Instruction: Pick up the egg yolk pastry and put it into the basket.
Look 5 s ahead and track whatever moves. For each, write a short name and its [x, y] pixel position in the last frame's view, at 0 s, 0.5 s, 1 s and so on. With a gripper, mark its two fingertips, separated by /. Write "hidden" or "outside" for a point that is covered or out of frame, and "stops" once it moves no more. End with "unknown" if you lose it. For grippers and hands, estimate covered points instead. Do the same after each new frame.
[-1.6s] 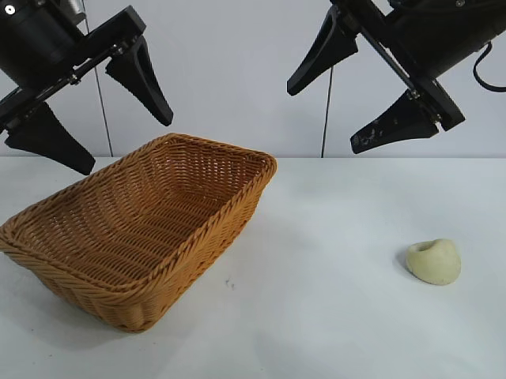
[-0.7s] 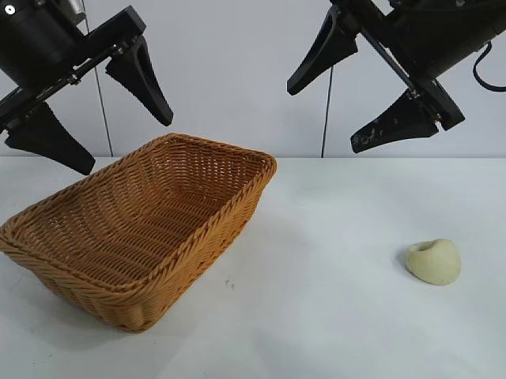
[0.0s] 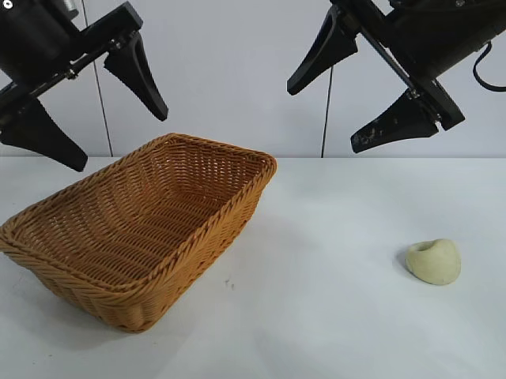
wicker basket: [138, 229] [138, 229] [138, 229] [138, 229] [138, 229] [142, 224] [163, 197] [184, 192] [208, 211] [217, 224] [218, 238]
left gripper: [82, 168]/[164, 118] [41, 185]/[124, 140] [0, 201]/[84, 162] [4, 265]/[88, 210] [28, 316]/[98, 246] [54, 300]/[87, 266] [61, 251]/[81, 228] [67, 224]/[85, 214] [86, 220]/[106, 215] [99, 226]/[118, 222] [94, 240]/[130, 234]

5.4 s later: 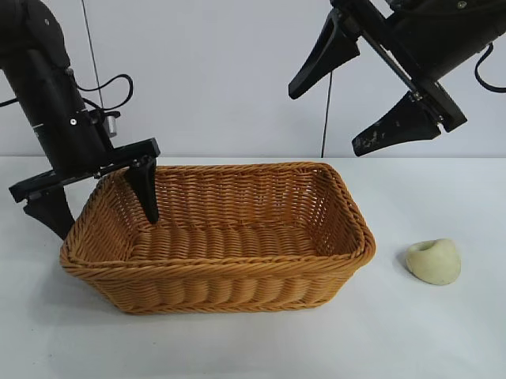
left gripper: [71, 239]/[154, 222] [48, 203]/[105, 188] [24, 168]/[56, 155] [1, 132]/[7, 121] outside outside outside outside outside outside outside
right gripper: [291, 96]/[354, 152] [291, 97]/[354, 152] [291, 97]/[355, 152] [291, 97]/[355, 152] [291, 97]/[355, 152] [291, 97]/[355, 152] [313, 94]/[382, 136] [399, 113]/[472, 137] [425, 171]/[503, 186] [408, 234]/[482, 249] [414, 253]/[457, 255]

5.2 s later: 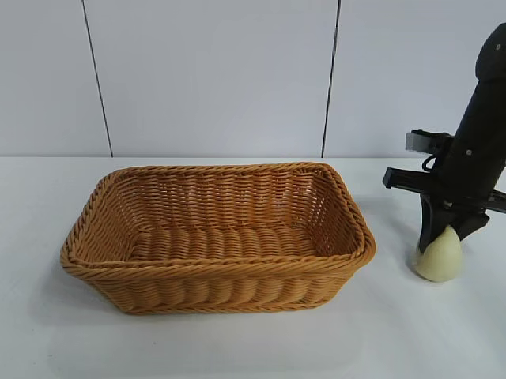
pale yellow egg yolk pastry: [438, 255] [421, 148] [331, 126] [232, 153] [223, 209] [225, 233] [227, 249] stops
right gripper: [423, 252]/[448, 246] [403, 149]/[429, 142] [313, 127]/[339, 117] [215, 154]/[239, 142] [205, 197]/[235, 183] [199, 182]/[257, 168] [220, 153]/[296, 142] [310, 107]/[382, 105] [390, 98]/[463, 102] [430, 114]/[495, 120] outside

